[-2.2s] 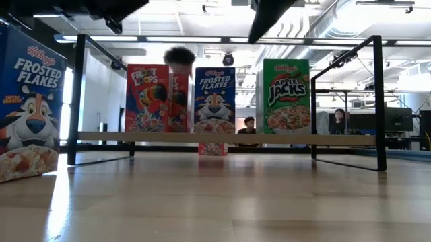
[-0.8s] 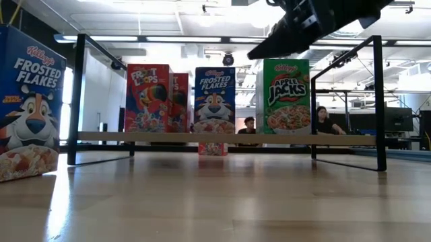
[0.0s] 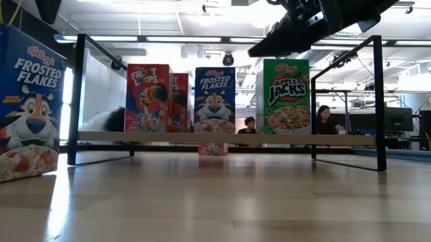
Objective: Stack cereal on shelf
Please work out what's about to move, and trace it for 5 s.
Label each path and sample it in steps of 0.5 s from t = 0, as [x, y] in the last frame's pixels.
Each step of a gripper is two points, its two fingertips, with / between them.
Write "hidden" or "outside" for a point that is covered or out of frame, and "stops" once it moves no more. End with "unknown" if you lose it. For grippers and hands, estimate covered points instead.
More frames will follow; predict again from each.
blue Frosted Flakes box: [30, 102] [31, 102] [34, 97] [84, 66] [166, 18] [191, 43] [205, 72] [211, 83] [211, 91] stops
robot's left gripper: outside/[46, 26] outside/[51, 50] [4, 77]/[54, 69] [46, 19]/[60, 3] outside [190, 25]/[187, 11] [199, 56]/[196, 49] [206, 69]/[205, 63] [207, 69]/[205, 59] [212, 40]/[210, 29] [208, 19]/[208, 11]
robot's right gripper: [249, 53]/[249, 53] [249, 52]/[249, 52] [248, 52]/[248, 52] [248, 50]/[248, 50] [258, 13]/[258, 13] outside outside outside outside outside outside

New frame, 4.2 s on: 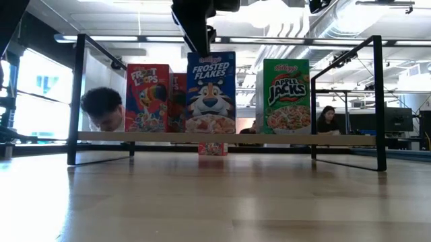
red Froot Loops box: [213, 132] [213, 132] [213, 132] [213, 132] [212, 132] [205, 132] [199, 132] [193, 132] [188, 132] [183, 132] [183, 132]
robot's left gripper: [207, 69]/[204, 59] [212, 26]/[210, 16] [197, 35]/[199, 29] [193, 61]/[194, 59] [190, 71]/[190, 71] [178, 76]/[178, 76] [175, 85]/[175, 85] [184, 93]/[185, 92] [182, 103]/[182, 103] [183, 102]/[184, 101] [184, 100]/[184, 99]
robot's right gripper: outside outside [274, 13]/[274, 13] [258, 48]/[258, 48] [237, 77]/[239, 79] [232, 117]/[232, 117] [215, 122]/[215, 122] [205, 117]/[205, 117] [212, 116]/[212, 116] [198, 111]/[198, 111] [221, 93]/[221, 93]

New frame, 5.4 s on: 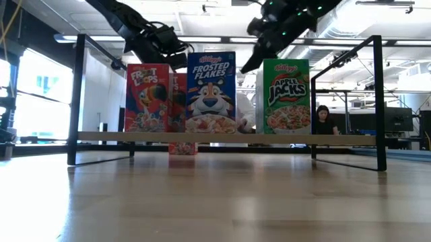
red Froot Loops box: [183, 132] [186, 132] [186, 132] [186, 132] [186, 132] [187, 132] [189, 132] [189, 132] [189, 132] hidden [171, 45]
robot's left gripper: [185, 104]/[185, 104] [188, 110]/[188, 111] [188, 104]/[188, 104] [170, 84]/[171, 84] [174, 103]/[176, 102] [191, 101]/[190, 103] [195, 110]/[193, 112] [191, 112]/[189, 113] [190, 120]/[187, 121] [190, 114]/[189, 115] [178, 61]/[177, 61]
robot's right gripper: [240, 72]/[240, 72] [248, 70]/[248, 70] [247, 70]/[247, 70] [249, 71]/[249, 71] [249, 71]/[249, 71] [248, 70]/[248, 70] [250, 72]/[250, 72] [250, 72]/[250, 72] [250, 72]/[250, 72] [251, 72]/[251, 72] [257, 71]/[257, 71]

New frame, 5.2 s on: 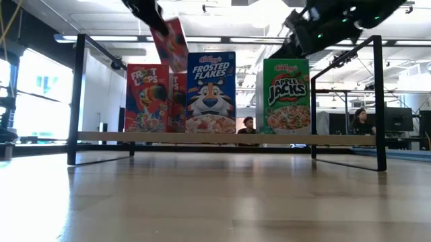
red Froot Loops box: [171, 45] [165, 14] [151, 19] [144, 53] [140, 82] [144, 90] stops
robot's left gripper: [171, 39]/[168, 37] outside [158, 4]/outside [151, 52]/[144, 46] [150, 65]/[143, 60] [151, 67]/[142, 62] [152, 43]/[144, 36] [161, 14]/[156, 4] [157, 68]/[157, 68] [152, 76]/[152, 76] [143, 67]/[143, 66]
robot's right gripper: [262, 64]/[262, 64] [278, 35]/[278, 35] [279, 38]/[279, 38] [279, 37]/[279, 37] [278, 35]/[278, 35] [278, 35]/[278, 35] [278, 35]/[278, 35] [279, 36]/[279, 36] stops

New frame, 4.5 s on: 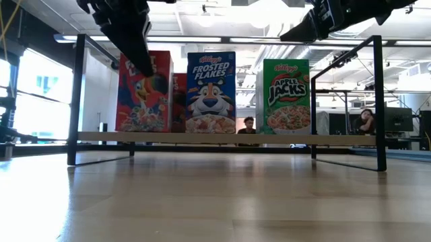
robot's left gripper: [152, 76]/[152, 76] [143, 67]/[143, 66] [180, 8]/[180, 8] [166, 26]/[166, 26] [150, 48]/[150, 48] [133, 59]/[133, 59] [123, 81]/[123, 81] [119, 74]/[119, 74] stops
robot's right gripper: [279, 38]/[279, 38] [280, 39]/[280, 39] [294, 31]/[294, 31] [307, 39]/[307, 39] [319, 49]/[319, 49] [325, 62]/[325, 62] [326, 67]/[326, 67] [324, 82]/[324, 82] stops

